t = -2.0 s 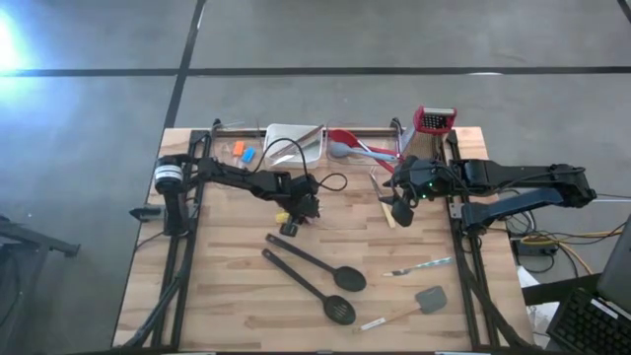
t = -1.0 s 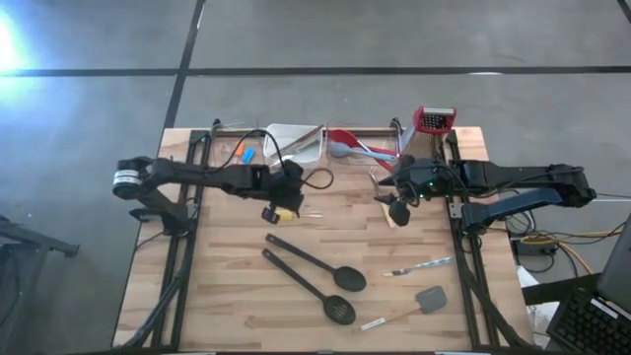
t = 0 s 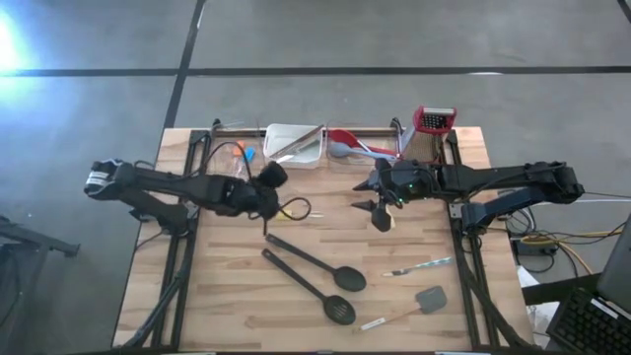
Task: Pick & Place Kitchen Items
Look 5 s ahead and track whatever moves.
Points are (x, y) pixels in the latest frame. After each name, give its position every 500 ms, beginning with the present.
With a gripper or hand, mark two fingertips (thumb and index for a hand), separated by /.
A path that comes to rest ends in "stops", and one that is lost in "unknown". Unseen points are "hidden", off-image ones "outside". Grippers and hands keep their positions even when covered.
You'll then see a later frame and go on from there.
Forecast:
robot's left gripper: (277, 175)/(276, 176) (243, 152)/(242, 153) (229, 145)/(227, 146) (233, 156)/(231, 157) (242, 149)/(237, 152) (245, 143)/(240, 148) (257, 148)/(256, 151) (292, 179)/(291, 181) (299, 209)/(298, 212) stops
robot's right gripper: (352, 205)/(354, 191) (351, 204)/(353, 190) (351, 202)/(353, 188) (352, 203)/(353, 188) (353, 204)/(354, 189) (353, 204)/(354, 189) (355, 204)/(357, 190) (370, 216)/(374, 203) (374, 219)/(379, 206) (387, 249)/(392, 237) (391, 269)/(393, 259)

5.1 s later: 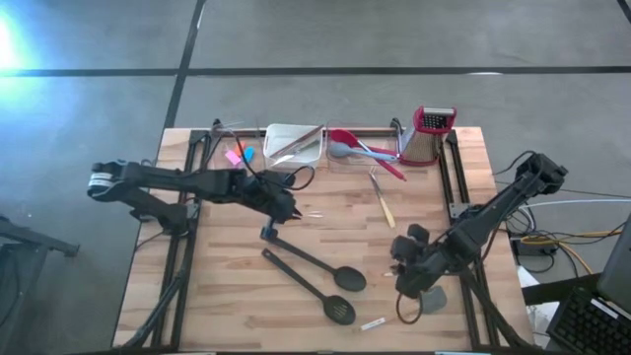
black solid serving spoon: (324, 265) (324, 265) (324, 265) (324, 265) (324, 264) (324, 262) (337, 234) (344, 204) (361, 197) (386, 197) (396, 194)
robot's left gripper: (301, 216)/(300, 218) (311, 245)/(309, 248) (320, 257)/(315, 266) (313, 255)/(307, 264) (298, 245)/(293, 254) (293, 241)/(290, 247) (304, 224)/(302, 230) (337, 206)/(335, 212) (357, 207)/(355, 213) (381, 204)/(378, 211) (392, 202)/(389, 209)
robot's right gripper: (392, 267)/(394, 259) (394, 256)/(396, 250) (392, 250)/(394, 245) (392, 247)/(394, 242) (392, 245)/(393, 240) (392, 244)/(393, 240) (402, 241)/(403, 238) (405, 221)/(406, 219) (397, 202)/(400, 198) (387, 203)/(398, 191) (383, 202)/(393, 191)

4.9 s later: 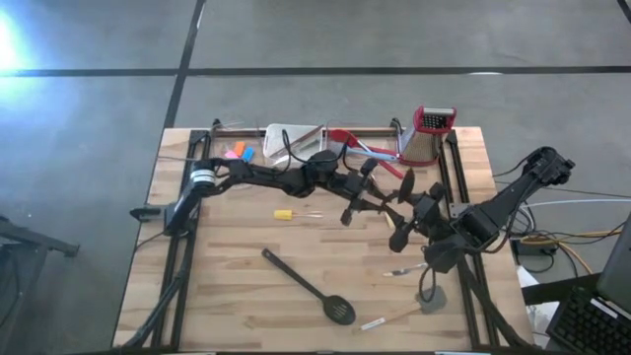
black solid serving spoon: (395, 194) (398, 194) (398, 189) (393, 158) (384, 128) (374, 137) (369, 133) (380, 141) (380, 142) (374, 149) (374, 150)
robot's left gripper: (391, 203)/(388, 209) (393, 202)/(390, 209) (391, 199)/(387, 207) (344, 159)/(342, 176) (313, 142)/(314, 162) (306, 141)/(308, 161) stops
robot's right gripper: (383, 203)/(393, 191) (378, 197)/(384, 189) (376, 196)/(379, 192) (389, 164)/(392, 160) (388, 141)/(390, 137) (386, 149)/(388, 146) (381, 147)/(383, 144) (393, 158)/(395, 155) (394, 159)/(397, 155) (392, 159)/(395, 154) (387, 154)/(390, 150)

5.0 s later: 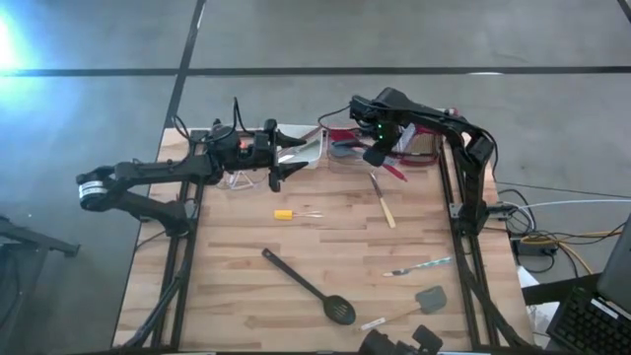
robot's left gripper: (307, 143)/(309, 162) (307, 143)/(309, 162) (307, 143)/(309, 163) (307, 143)/(309, 163) (307, 148)/(309, 167) (308, 171)/(307, 191) stops
robot's right gripper: (387, 154)/(390, 150) (383, 150)/(388, 143) (381, 157)/(385, 152) (382, 194)/(385, 190) (386, 253)/(386, 250) (392, 255)/(393, 253) (396, 237)/(398, 235) (389, 237)/(397, 230) (382, 227)/(392, 220) (386, 222)/(396, 216) (392, 220)/(396, 217)

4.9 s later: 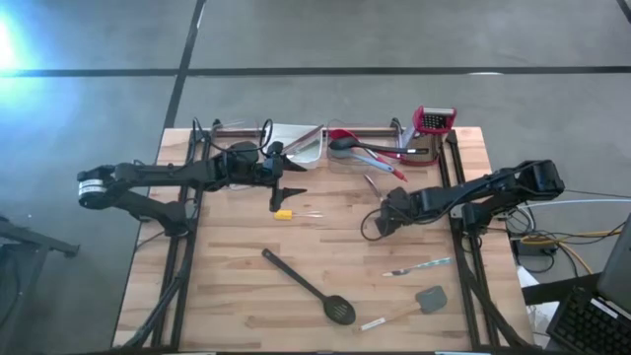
wooden-handled knife: (383, 201) (383, 205) (370, 190) (362, 174) (361, 174) (360, 173) (358, 173) (339, 160) (305, 135) (299, 131) (299, 139)
robot's left gripper: (307, 171)/(307, 190) (306, 171)/(307, 190) (308, 169)/(310, 188) (339, 169)/(336, 188) (364, 174)/(358, 194) (372, 175)/(367, 192) (370, 182)/(369, 186) (362, 182)/(361, 186) (313, 139)/(314, 142) (297, 134)/(298, 137) (289, 143)/(290, 146)
robot's right gripper: (391, 220)/(397, 217) (396, 226)/(399, 224) (381, 212)/(383, 209) (366, 196)/(369, 192) (366, 196)/(368, 192) (366, 196)/(368, 193) (365, 198)/(367, 194) (370, 207)/(377, 193) stops

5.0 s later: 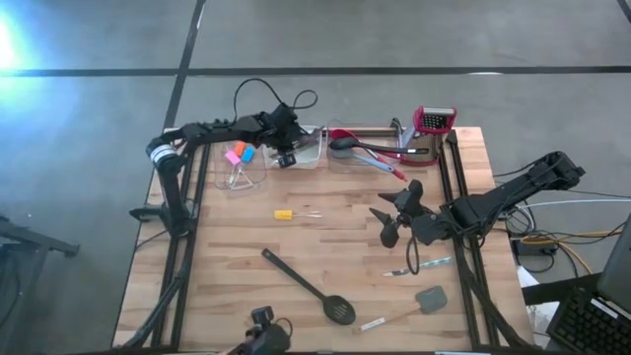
hand on the left: (258, 350)/(249, 337) (254, 348)/(246, 330) (251, 346)/(244, 324) outside outside outside outside outside outside outside outside
robot's left gripper: (289, 143)/(290, 146) (289, 139)/(291, 147) (285, 121)/(289, 133) (288, 158)/(293, 169) (289, 192)/(294, 203) (285, 200)/(290, 210) (283, 211)/(288, 221) (285, 208)/(290, 218) (286, 212)/(288, 218) (291, 211)/(291, 213) (278, 186)/(278, 188)

